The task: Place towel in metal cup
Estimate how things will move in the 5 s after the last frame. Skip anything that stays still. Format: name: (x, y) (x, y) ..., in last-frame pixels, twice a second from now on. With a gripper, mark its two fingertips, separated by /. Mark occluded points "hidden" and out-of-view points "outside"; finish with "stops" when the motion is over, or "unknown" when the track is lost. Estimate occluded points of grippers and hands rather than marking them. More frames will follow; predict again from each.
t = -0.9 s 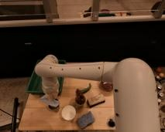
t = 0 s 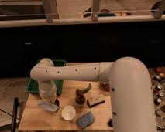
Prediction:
robot gripper: (49, 105)/(52, 104) (47, 105)/(58, 101) (44, 106)/(65, 98) (44, 105)/(66, 97) stops

